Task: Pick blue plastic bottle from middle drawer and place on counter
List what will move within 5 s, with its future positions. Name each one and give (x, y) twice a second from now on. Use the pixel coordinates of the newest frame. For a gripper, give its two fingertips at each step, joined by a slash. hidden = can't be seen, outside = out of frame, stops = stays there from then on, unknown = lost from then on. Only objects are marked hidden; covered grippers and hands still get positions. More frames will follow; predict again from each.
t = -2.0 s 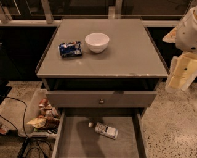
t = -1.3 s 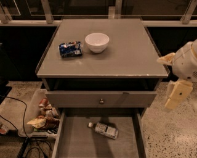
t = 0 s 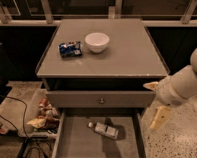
robot gripper with yellow fingers: (144, 85)/(152, 129) (139, 95)/(142, 136) (135, 105)/(132, 143) (132, 106)/(129, 144) (126, 112)/(122, 146) (122, 118)/(117, 149) (117, 122)/(111, 152) (113, 120)/(107, 151) (112, 116)/(105, 146) (112, 116)/(104, 145) (112, 119)/(104, 147)

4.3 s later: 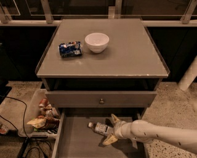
clear plastic bottle with blue-white label: (104, 130) (104, 130) (104, 130) (103, 130) (102, 130) (103, 129) (107, 127) (112, 123) (117, 120) (120, 113) (123, 106)
robot gripper with yellow fingers: (112, 114)/(104, 144) (112, 118)/(104, 146) (112, 121)/(105, 148) (111, 123)/(105, 145) (110, 125)/(105, 141) (110, 125)/(107, 139) (115, 123)/(111, 137) (119, 118)/(117, 133) (124, 114)/(122, 130) (127, 106)/(126, 123) (130, 99)/(129, 116)

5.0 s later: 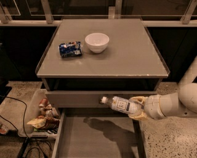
clear plastic bottle with blue-white label: (123, 106) (133, 97) (142, 86) (146, 75) (142, 62) (138, 48) (136, 42) (133, 46) (127, 51) stops
robot gripper with yellow fingers: (130, 99)/(129, 116) (140, 90)/(140, 110) (149, 77)/(149, 99) (153, 66)/(152, 87) (149, 54)/(147, 73) (146, 42)/(143, 59) (143, 36)/(140, 51) (140, 40)/(136, 55) (135, 45)/(132, 59) (135, 45)/(132, 59) (134, 46)/(131, 61)

